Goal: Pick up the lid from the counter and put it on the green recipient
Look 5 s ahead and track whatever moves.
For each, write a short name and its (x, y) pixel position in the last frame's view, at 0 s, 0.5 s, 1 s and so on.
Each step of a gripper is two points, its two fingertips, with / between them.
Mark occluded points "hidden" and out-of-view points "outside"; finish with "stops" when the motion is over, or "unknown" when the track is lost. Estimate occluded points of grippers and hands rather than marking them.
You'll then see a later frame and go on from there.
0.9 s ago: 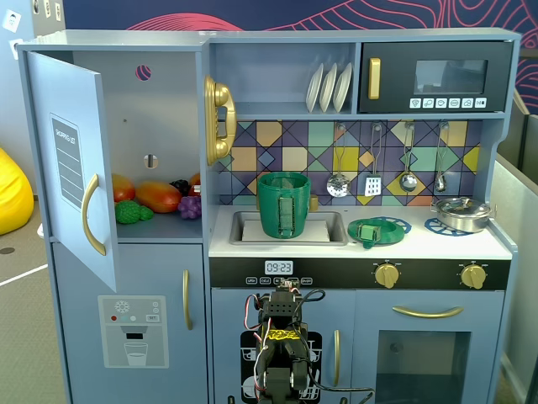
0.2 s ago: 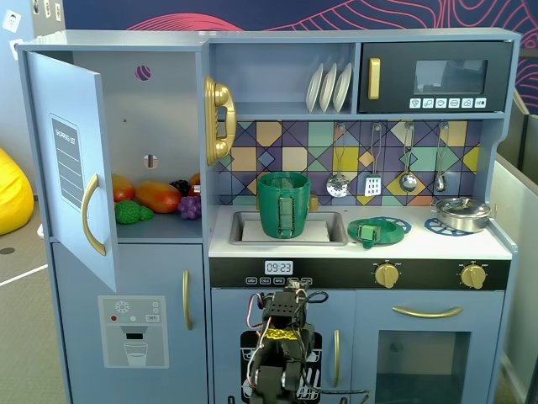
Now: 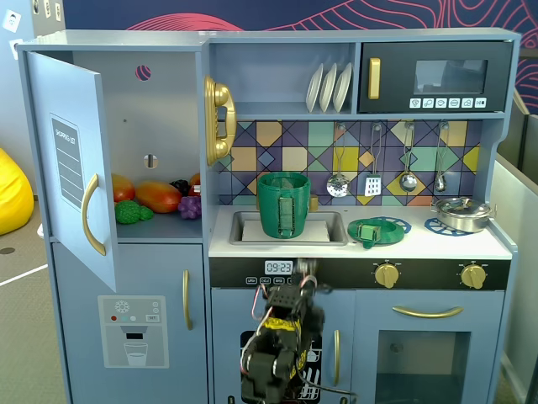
green lid: (376, 231) (376, 231) (376, 231) (376, 231) (376, 231) (375, 230) (354, 178) (302, 155) (283, 158) (285, 171) (285, 177)
black robot gripper: (303, 279)/(312, 281) (323, 240)/(345, 251) (350, 232)/(377, 237) (358, 231)/(384, 235) (363, 231)/(382, 233) (362, 229)/(378, 231) (343, 180)/(359, 182) (295, 157)/(311, 159) (278, 160)/(294, 160) (280, 170)/(296, 170) (281, 177)/(297, 177)

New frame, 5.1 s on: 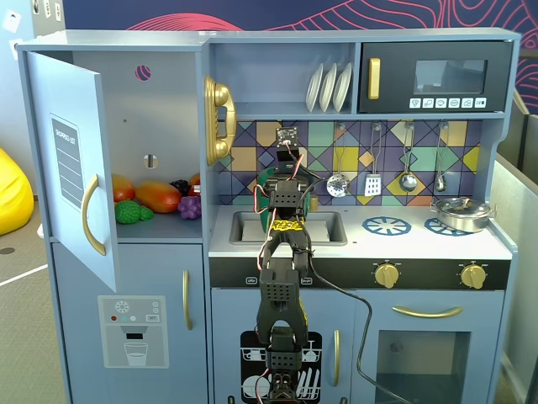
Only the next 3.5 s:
black robot gripper: (281, 178)/(297, 178) (279, 179)/(296, 179) (278, 178)/(297, 178) (276, 172)/(303, 173) (275, 193)/(301, 194) (278, 231)/(297, 231) (281, 268)/(293, 269) (282, 291)/(290, 291)

